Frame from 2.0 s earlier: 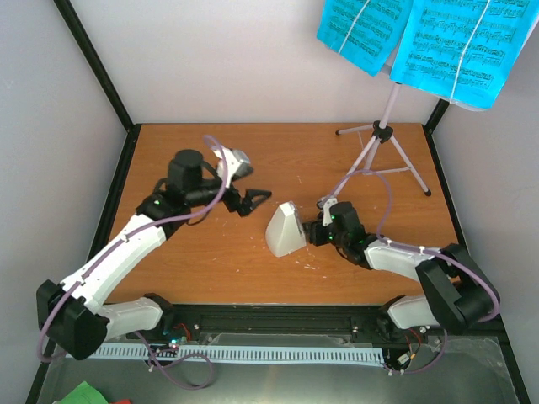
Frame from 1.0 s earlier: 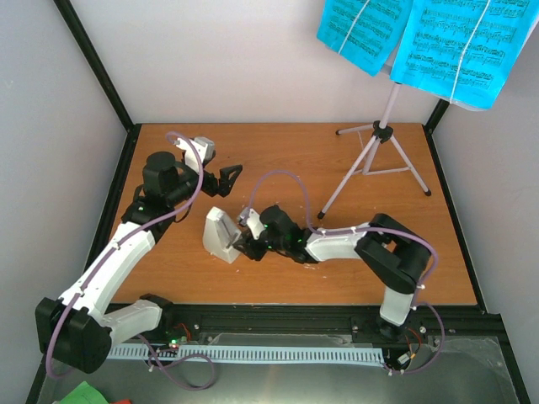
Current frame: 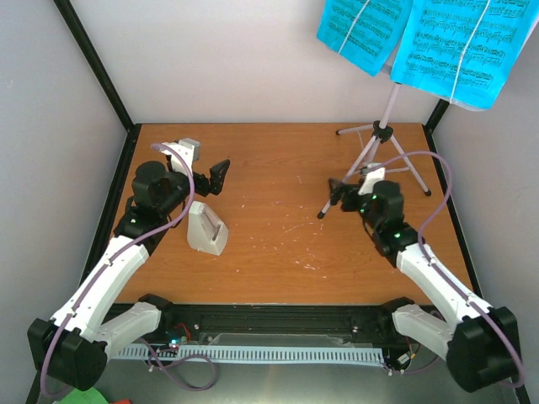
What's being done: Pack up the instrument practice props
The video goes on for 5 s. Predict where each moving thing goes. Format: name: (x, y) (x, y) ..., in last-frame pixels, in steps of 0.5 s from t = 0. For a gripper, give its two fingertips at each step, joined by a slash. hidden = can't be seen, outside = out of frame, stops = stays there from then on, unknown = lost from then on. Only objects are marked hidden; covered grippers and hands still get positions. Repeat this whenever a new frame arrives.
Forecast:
pale pink tripod music stand: (406, 93) (406, 93) (406, 93) (405, 91) (375, 92) (324, 95) (295, 96) stops
blue sheet music page: (463, 47) (463, 47) (463, 47) (461, 46) (432, 47) (383, 50) (354, 52) stops
blue sheet music page: (365, 29) (365, 29) (365, 29) (362, 29) (327, 37) (269, 51) (236, 58) stops
robot's left gripper: (197, 149)/(228, 161) (198, 151)/(228, 163) (198, 151)/(228, 163) (200, 152)/(229, 163) (200, 152)/(230, 163) (201, 152)/(230, 164) (207, 154)/(235, 168) (212, 156)/(238, 172) (247, 175)/(259, 204) (270, 94)/(280, 122) (292, 77)/(305, 90)
robot's right gripper: (329, 180)/(359, 181) (353, 148)/(375, 155) (352, 154)/(367, 160) (353, 154)/(357, 155) (344, 161)/(346, 161) (294, 184)/(296, 183) (281, 193)/(286, 190) (287, 197)/(305, 184) (340, 167)/(373, 161) (367, 128)/(400, 116) (343, 118)/(372, 104)

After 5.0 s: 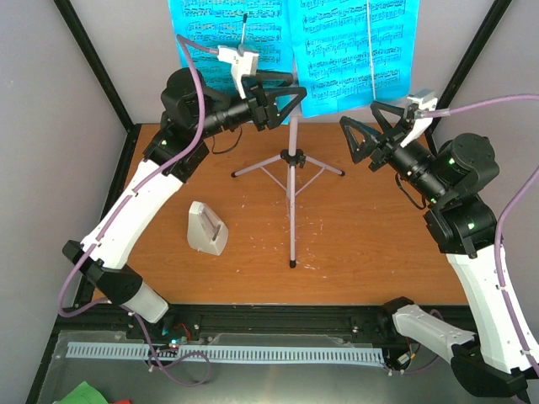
blue sheet music page: (354, 53) (354, 53) (354, 53) (355, 51) (356, 49) (356, 48) (345, 53) (276, 101) (308, 193) (323, 220) (339, 242)
robot's left gripper: (292, 78)/(305, 91) (295, 72)/(307, 80) (296, 70)/(308, 77) (309, 65)/(315, 69) (311, 64)/(311, 64) (311, 63)/(311, 64) (297, 80)/(297, 80) (249, 154)/(249, 154) (271, 223)/(271, 223) (302, 236)/(302, 236) (325, 243)/(325, 243)
robot's right gripper: (343, 118)/(372, 105) (356, 85)/(393, 74) (348, 76)/(385, 67) (354, 58)/(384, 50) (359, 36)/(369, 33) (368, 39)/(369, 39) (371, 38)/(372, 38) (365, 36)/(371, 35) (359, 67)/(389, 59) (350, 105)/(392, 92) (347, 131)/(387, 119)

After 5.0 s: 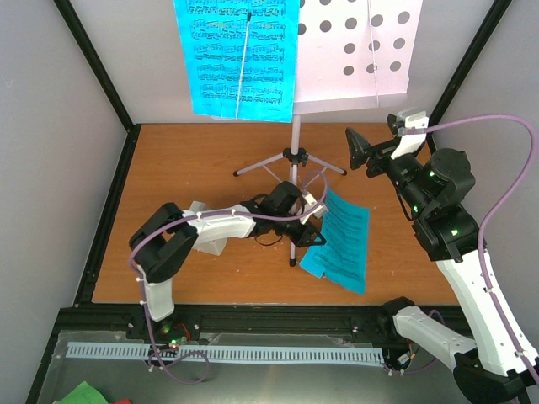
blue sheet music page: (339, 242) (355, 236) (366, 238) stops
blue sheet music page: (239, 58) (239, 58) (238, 57) (237, 57) (237, 57) (237, 57) (237, 57) (238, 57) (244, 58) (244, 57) (274, 51)
robot's left gripper: (324, 242)/(324, 242) (336, 235)/(336, 235) (326, 221)/(338, 234) (298, 206)/(309, 232) (239, 137)/(247, 169) (222, 103)/(228, 115) (215, 73)/(222, 82) (234, 68)/(240, 76) (245, 62)/(251, 68) (248, 64)/(248, 64) (247, 66)/(247, 67)
robot's right gripper: (348, 129)/(388, 117) (343, 140)/(381, 130) (345, 143)/(381, 134) (318, 152)/(345, 136) (290, 133)/(309, 111) (284, 91)/(308, 84) (279, 86)/(297, 83) (268, 80)/(282, 76) (266, 61)/(274, 58) (269, 59)/(270, 59) (293, 50)/(294, 50)

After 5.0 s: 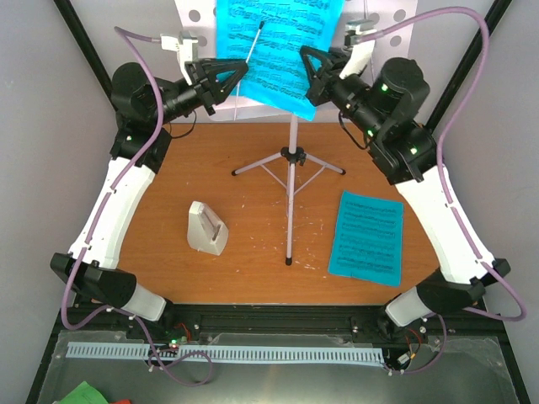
pale pink tripod music stand: (295, 88) (293, 84) (292, 82) (292, 82) (292, 82) (292, 82) (292, 82) (292, 82) (292, 82) (289, 83) (281, 84)
blue sheet music page: (276, 50) (391, 55) (401, 86) (318, 156) (311, 204) (351, 223) (357, 231) stops
robot's left gripper: (246, 66)/(247, 67) (241, 64)/(241, 64) (237, 60)/(244, 65) (206, 78)/(224, 103) (184, 150)/(211, 156) (179, 160)/(210, 167) (202, 166)/(226, 175) (244, 182)/(262, 191) (280, 194)/(300, 200) (290, 187)/(296, 189) (276, 196)/(279, 197)
robot's right gripper: (303, 49)/(304, 49) (421, 68)/(422, 68) (398, 110)/(399, 109) (339, 174)/(340, 174) (327, 219)/(328, 219) (367, 225)/(367, 226) (366, 220)/(386, 240) (389, 200)/(407, 220) (338, 203)/(353, 214) (328, 206)/(344, 214) (325, 198)/(343, 201)

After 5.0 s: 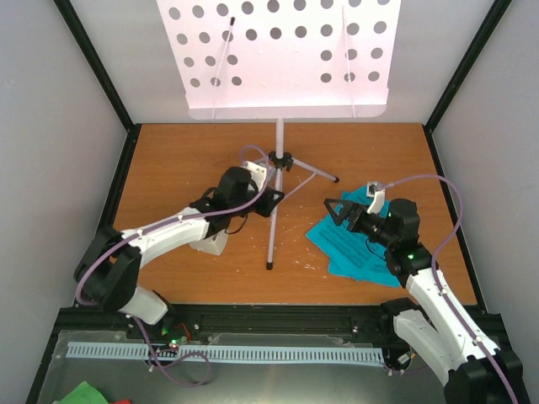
pale pink tripod music stand: (281, 84) (284, 89) (289, 91) (289, 91) (294, 93) stops
blue sheet music page: (366, 238) (367, 239) (372, 246) (373, 246) (376, 249) stops
blue sheet music page: (360, 233) (360, 233) (366, 236) (367, 236) (370, 239) stops
robot's left gripper: (279, 193)/(282, 194) (273, 210)/(275, 212) (273, 211)/(275, 213) (273, 211)/(275, 213) (273, 212)/(275, 214) (273, 212)/(275, 214) (267, 204)/(279, 217) (256, 187)/(273, 205) stops
robot's right gripper: (326, 201)/(343, 205) (288, 187)/(302, 183) (275, 187)/(288, 184) (285, 183)/(288, 182) (288, 187)/(290, 185) (286, 198)/(300, 179) (285, 204)/(307, 195) (293, 183)/(299, 197) (295, 178)/(296, 194) (291, 181)/(291, 193) (291, 180)/(291, 192)

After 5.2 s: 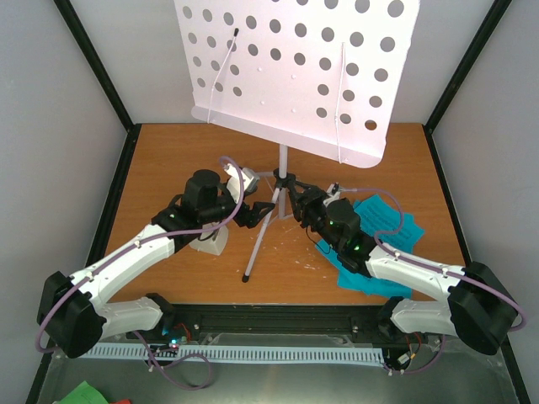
robot's left gripper: (257, 189)/(274, 206) (257, 189)/(274, 206) (258, 190)/(275, 207) (260, 191)/(276, 208) (262, 201)/(276, 212) (264, 203)/(275, 211) (272, 207)/(275, 210) (274, 209)/(277, 211) (274, 209)/(277, 211) (268, 204)/(277, 211) (268, 210)/(275, 216)
robot's right gripper: (291, 181)/(290, 191) (291, 181)/(290, 190) (290, 184)/(290, 189) (292, 183)/(291, 189) (291, 183)/(292, 189) (289, 183)/(290, 187) (289, 183)/(290, 185) (288, 187)/(291, 186) (287, 189)/(291, 186) (291, 204)/(310, 187) (297, 177)/(316, 161)

